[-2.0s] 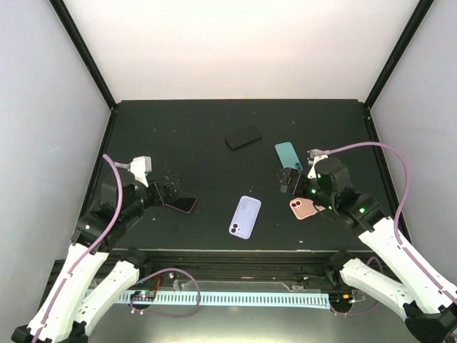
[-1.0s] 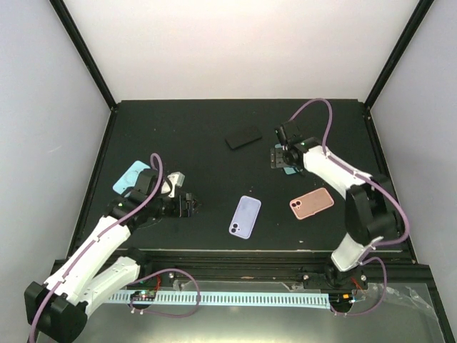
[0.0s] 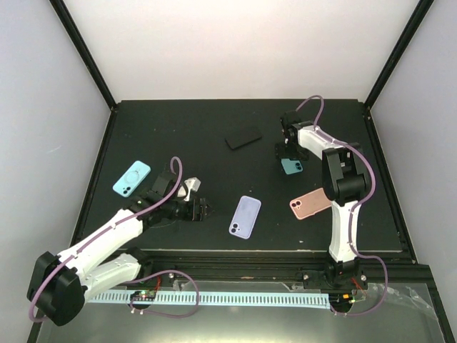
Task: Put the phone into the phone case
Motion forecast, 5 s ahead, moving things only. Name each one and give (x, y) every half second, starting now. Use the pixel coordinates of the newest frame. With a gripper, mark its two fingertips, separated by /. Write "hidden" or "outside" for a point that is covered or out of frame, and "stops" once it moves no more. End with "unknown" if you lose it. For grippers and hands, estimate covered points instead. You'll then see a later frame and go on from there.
teal phone: (288, 158) (288, 158) (288, 158) (288, 159) (288, 160) hidden (288, 160) (287, 160) (286, 160) (272, 165) (248, 173)
left gripper: (213, 207)/(208, 215) (212, 208)/(208, 216) (211, 209)/(207, 216) (208, 207)/(203, 215) (204, 205)/(199, 213) (198, 197)/(194, 207) (198, 200)/(194, 209) (198, 198)/(194, 210) (198, 197)/(195, 210) (197, 193)/(194, 204) (197, 185)/(193, 193)
right gripper: (277, 154)/(303, 156) (277, 155)/(303, 156) (274, 159)/(301, 159) (268, 171)/(294, 168) (262, 182)/(287, 177) (255, 185)/(281, 179) (267, 161)/(294, 156) (274, 159)/(300, 157) (275, 160)/(298, 158) (264, 169)/(282, 162) (244, 182)/(259, 171)

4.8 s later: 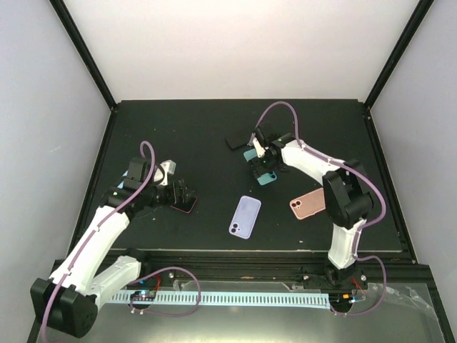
teal phone: (260, 166) (234, 180) (219, 189) (218, 192) (218, 194) (218, 190) (218, 189) (217, 191) (218, 195) (230, 197) (244, 201)
left gripper: (196, 190)/(192, 199) (197, 179)/(193, 186) (201, 177)/(197, 182) (201, 182)/(198, 187) (201, 186)/(198, 190) (199, 185)/(196, 190) (198, 186)/(195, 192) (197, 188)/(195, 194) (198, 188)/(196, 199) (198, 188)/(195, 204) (196, 190)/(193, 205)
right gripper: (253, 173)/(271, 164) (233, 191)/(246, 178) (222, 202)/(232, 186) (222, 206)/(231, 190) (221, 208)/(230, 192) (218, 194)/(223, 194) (215, 186)/(218, 195) (212, 190)/(216, 198) (213, 195)/(216, 202) (225, 199)/(229, 203) (240, 202)/(245, 204)

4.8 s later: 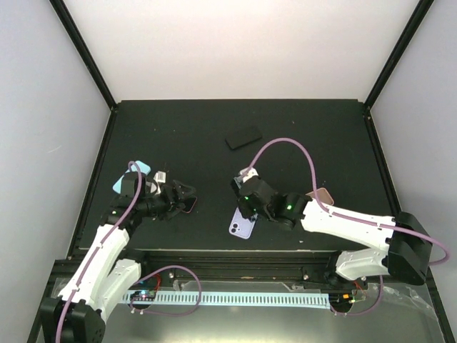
teal phone: (243, 198) (244, 206) (245, 214) (236, 212) (231, 212) (234, 209) (230, 210) (227, 210) (226, 210) (229, 211) (233, 215)
lavender phone case: (245, 217) (245, 217) (244, 217) (237, 214) (234, 213) (234, 213) (231, 213) (228, 212) (228, 212) (230, 213) (233, 216)
left gripper: (196, 189)/(193, 204) (197, 193)/(194, 207) (197, 197)/(196, 209) (201, 206)/(201, 215) (209, 210)/(207, 216) (213, 210)/(211, 215) (217, 208)/(215, 213) (220, 207)/(219, 212) (221, 207)/(219, 212) (222, 207)/(221, 212) (224, 208)/(222, 212)
right gripper: (239, 201)/(245, 203) (241, 204)/(246, 208) (243, 208)/(248, 212) (236, 206)/(241, 211) (234, 204)/(238, 210) (236, 202)/(240, 209) (233, 203)/(237, 209) (229, 204)/(233, 209) (229, 204)/(233, 209) (232, 205)/(236, 210) (236, 207)/(240, 213)

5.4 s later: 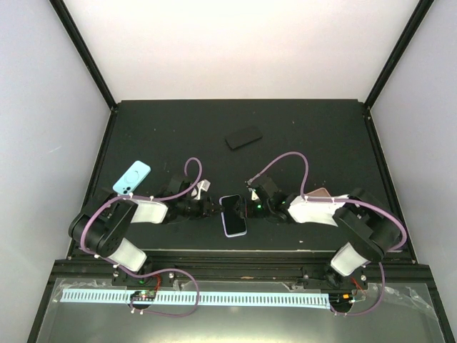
teal phone: (233, 215) (230, 215) (227, 216) (223, 216) (224, 219) (227, 222) (228, 222) (229, 222) (229, 222) (228, 221) (226, 220)
lavender phone case: (233, 216) (230, 216) (227, 217) (224, 218) (225, 220) stops
left gripper: (224, 207)/(222, 212) (223, 207)/(221, 212) (221, 208)/(219, 213) (219, 209)/(216, 214) (220, 211)/(217, 216) (221, 216)/(219, 220) stops

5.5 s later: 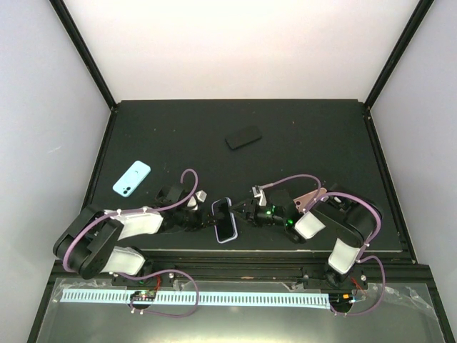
teal phone: (224, 220) (221, 219) (221, 219) (221, 220) (219, 211) (217, 204) (216, 202) (215, 199) stops
lavender phone case: (224, 220) (222, 219) (222, 219) (221, 221) (219, 212) (217, 204) (216, 202) (215, 199) stops
left gripper: (220, 219)/(218, 223) (217, 219)/(216, 223) (217, 219)/(216, 223) (218, 217)/(216, 222) (215, 210)/(213, 215) (213, 205)/(211, 208) (211, 202)/(209, 206) (211, 199)/(209, 202) stops
right gripper: (230, 208)/(234, 215) (225, 209)/(229, 214) (226, 212)/(230, 216) (226, 214)/(230, 218) (226, 207)/(229, 210) (226, 200)/(228, 204) (225, 200)/(228, 204) (224, 208)/(227, 212) (226, 212)/(229, 215) (227, 211)/(229, 215) (223, 202)/(226, 204)

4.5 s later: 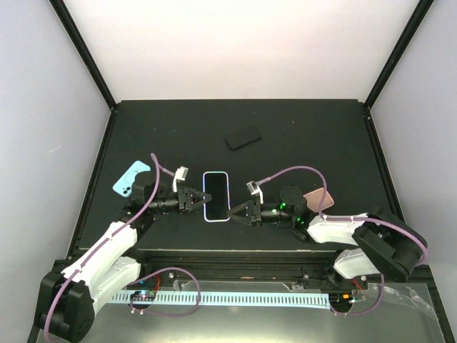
teal phone: (216, 197) (216, 199) (215, 200) (226, 194) (249, 178) (264, 166) (266, 165) stops
lavender phone case: (216, 197) (216, 199) (215, 200) (226, 194) (249, 179) (264, 166) (266, 165) stops
left gripper: (212, 196)/(210, 199) (211, 199)/(208, 202) (210, 200)/(208, 203) (210, 200)/(207, 205) (208, 199)/(204, 206) (204, 202)/(200, 207) stops
right gripper: (227, 212)/(229, 215) (223, 202)/(226, 204) (222, 198)/(225, 201) (232, 191)/(235, 194) (256, 176)/(259, 180) (273, 164)/(276, 169) (281, 164)/(285, 170) (289, 164)/(293, 171) (300, 180)/(310, 197) (302, 189)/(315, 206) (301, 189)/(316, 204)

